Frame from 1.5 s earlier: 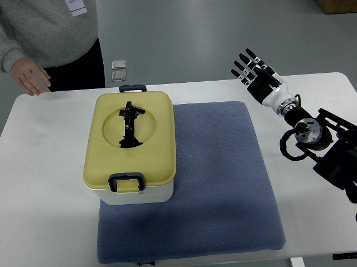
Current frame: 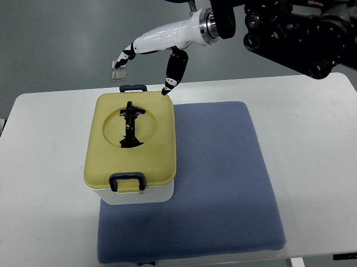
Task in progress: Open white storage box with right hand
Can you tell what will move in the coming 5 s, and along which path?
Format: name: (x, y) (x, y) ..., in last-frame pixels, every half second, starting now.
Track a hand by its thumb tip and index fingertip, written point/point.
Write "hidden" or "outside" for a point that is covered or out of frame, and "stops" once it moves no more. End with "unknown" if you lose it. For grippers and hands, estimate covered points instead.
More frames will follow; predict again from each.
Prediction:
yellow lid with black handle: (131, 138) (131, 138) (131, 138) (130, 139) (130, 139) (131, 137) (133, 135) (130, 123) (189, 95) (271, 122) (244, 134)
right five-fingered robot hand: (163, 93)/(115, 67) (146, 113)/(96, 88) (135, 123)/(85, 99) (132, 125)/(87, 105) (131, 126)/(95, 111) (132, 122)/(103, 114) (132, 116)/(111, 114) (131, 100)/(112, 101) (192, 67)/(174, 69) (265, 100)/(250, 103) (235, 115)/(221, 115)

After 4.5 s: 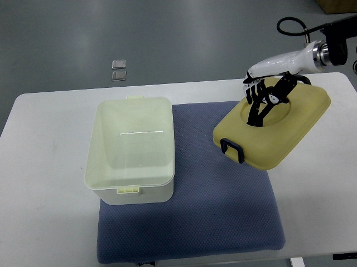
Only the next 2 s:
yellow lid with black handle: (272, 122) (244, 134) (227, 143) (225, 149) (224, 154)
right five-fingered robot hand: (266, 100)/(250, 103) (235, 115)/(221, 115) (217, 117)/(202, 111) (218, 102)/(200, 80) (219, 87)/(198, 50)

